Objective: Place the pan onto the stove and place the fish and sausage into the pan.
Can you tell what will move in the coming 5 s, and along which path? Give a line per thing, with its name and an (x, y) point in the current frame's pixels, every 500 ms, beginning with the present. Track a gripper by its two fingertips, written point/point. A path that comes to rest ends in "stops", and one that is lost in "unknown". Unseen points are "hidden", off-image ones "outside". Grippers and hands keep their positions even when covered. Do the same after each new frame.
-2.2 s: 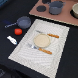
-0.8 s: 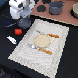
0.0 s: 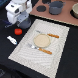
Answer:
gray long-handled pan: (22, 23) (22, 23) (22, 23) (22, 23) (22, 23) (23, 23) (24, 23) (25, 19) (28, 13) (32, 8) (36, 6)
gripper: (19, 24)/(26, 19) (17, 25)/(24, 20) (17, 26)/(24, 22) (17, 27)/(24, 22) (18, 27)/(23, 23) (20, 26)/(21, 25) (21, 26)/(21, 25) (21, 21)/(22, 20) (24, 15)/(24, 15) (30, 11)/(30, 10) (34, 8)/(34, 8)

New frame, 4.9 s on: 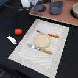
gray long-handled pan: (35, 6) (37, 6) (38, 7) (39, 7) (40, 7) stops
gripper: (33, 8)/(33, 8) (37, 7)/(37, 6) (38, 8)/(38, 7) (39, 9)/(39, 9) (41, 9)/(41, 9) (41, 7)/(41, 4) (38, 1)/outside (33, 2)/outside (26, 10)/(28, 3) (16, 19)/(20, 12) (9, 30)/(14, 21)

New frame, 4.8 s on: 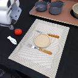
white toy fish: (12, 40) (12, 40) (12, 40) (12, 40) (12, 40) (12, 40) (12, 39) (12, 39) (15, 30) (25, 18) (33, 9)
gripper: (11, 26)/(16, 18) (7, 34)/(13, 25) (6, 36)/(14, 28) (6, 39)/(15, 32) (7, 42)/(15, 35) (7, 44)/(15, 37) (9, 42)/(15, 38) (11, 40)/(13, 38) (12, 31)/(15, 28) (24, 17)/(26, 14) (33, 8)/(34, 6)

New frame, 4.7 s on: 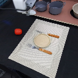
white toy fish: (29, 12) (35, 7) (40, 2) (41, 0) (41, 1) (41, 2) (41, 4) (41, 5) stops
gripper: (28, 12)/(30, 10) (36, 6)/(37, 4) (41, 2)/outside outside (42, 0)/outside (42, 2)/outside outside outside (38, 3)/outside (31, 12)/(30, 6) (23, 23)/(23, 16)

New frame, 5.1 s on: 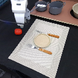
round red toy food: (18, 32) (18, 32) (18, 32) (18, 32) hidden (22, 29) (29, 18) (35, 6) (39, 0) (40, 0) (40, 2)
gripper: (22, 25)/(22, 17) (20, 28)/(21, 20) (18, 33)/(20, 25) (17, 36)/(18, 28) (17, 36)/(18, 30) (21, 32)/(21, 28) (28, 18)/(28, 14) (35, 8)/(34, 5) (39, 3)/(37, 0) (41, 2)/outside (42, 2)/outside

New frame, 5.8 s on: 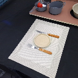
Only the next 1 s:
gripper: (42, 1)/outside outside (37, 3)/outside

